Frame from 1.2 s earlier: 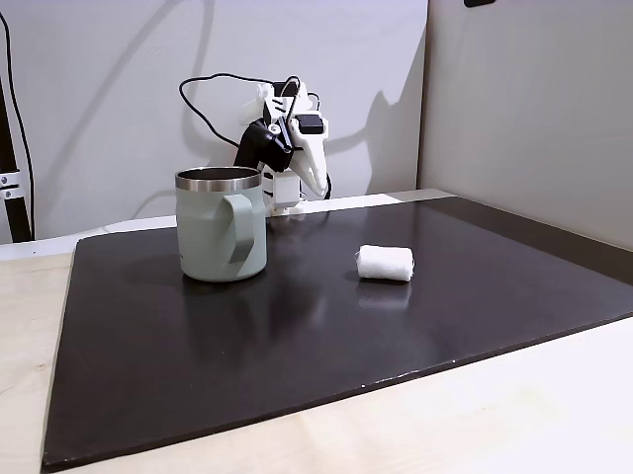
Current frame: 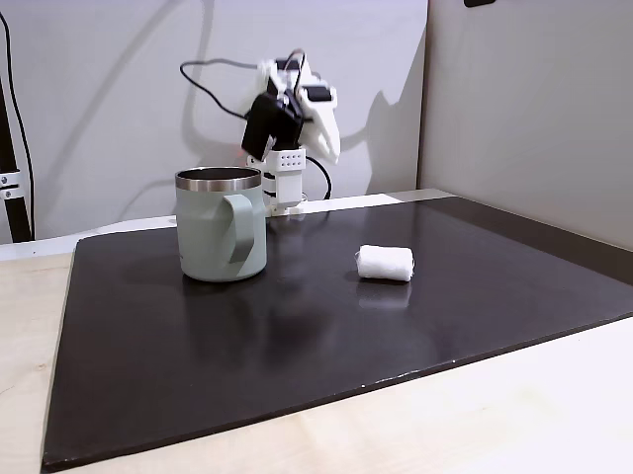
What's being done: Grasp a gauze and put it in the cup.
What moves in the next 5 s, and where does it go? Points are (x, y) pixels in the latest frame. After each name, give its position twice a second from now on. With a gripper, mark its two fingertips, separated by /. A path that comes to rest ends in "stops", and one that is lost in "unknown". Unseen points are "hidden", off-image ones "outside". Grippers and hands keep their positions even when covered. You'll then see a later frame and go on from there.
white gauze roll: (385, 263) (385, 263) (385, 263) (385, 263) (385, 263) (385, 262) (382, 245) (352, 183) (322, 121) (290, 106) (256, 123)
white robot gripper: (336, 159)/(333, 162) (357, 124)/(354, 129) (369, 154)/(366, 155) (386, 181)/(383, 178) (381, 226)/(381, 218) (383, 264)/(384, 251) (379, 256)/(380, 246) (347, 193)/(353, 185) (315, 130)/(326, 124) (281, 115)/(296, 109) (245, 133)/(263, 125)

